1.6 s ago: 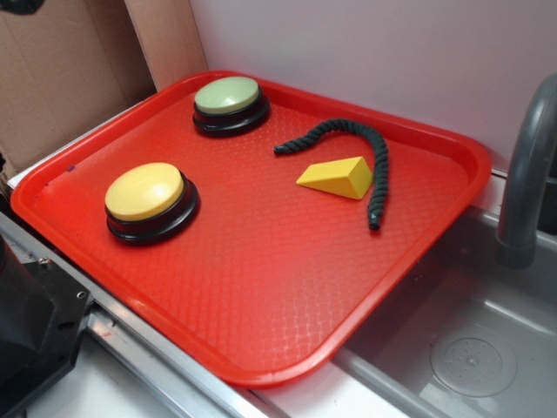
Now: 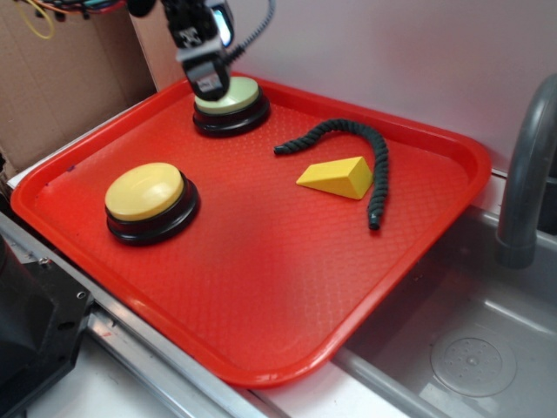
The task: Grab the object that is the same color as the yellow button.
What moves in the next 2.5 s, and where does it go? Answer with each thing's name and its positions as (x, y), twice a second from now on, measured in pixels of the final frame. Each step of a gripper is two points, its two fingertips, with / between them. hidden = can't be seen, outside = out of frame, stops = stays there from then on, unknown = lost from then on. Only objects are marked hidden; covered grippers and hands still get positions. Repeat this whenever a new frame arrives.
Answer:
yellow wedge block: (340, 178) (340, 178) (340, 178) (340, 177) (319, 165) (277, 140)
robot's right gripper: (235, 53)/(233, 91) (327, 110)/(314, 154) (357, 153)/(341, 192) (367, 168)/(351, 205) (357, 179)/(346, 210) (283, 124)/(288, 147)

